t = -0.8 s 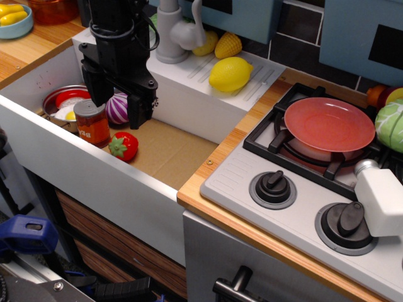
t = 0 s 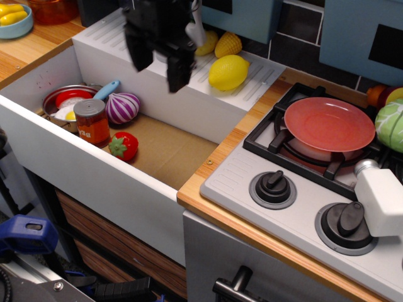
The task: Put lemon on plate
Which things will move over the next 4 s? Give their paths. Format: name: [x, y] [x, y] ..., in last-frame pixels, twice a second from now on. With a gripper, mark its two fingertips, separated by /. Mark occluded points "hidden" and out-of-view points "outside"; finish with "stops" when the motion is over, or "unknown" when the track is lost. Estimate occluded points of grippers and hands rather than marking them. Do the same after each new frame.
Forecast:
yellow lemon: [230, 74] [230, 74] [230, 74] [230, 74] [240, 75] [267, 79] [293, 84] [309, 98] [326, 113]
black robot gripper: [142, 69]/[176, 91] [187, 53]/[221, 72] [219, 38]/[251, 55] [215, 57]/[246, 75] [222, 70]/[256, 89] [245, 76]/[287, 93] [268, 82]/[318, 98] [284, 95]/[336, 112] [300, 109]/[355, 126]

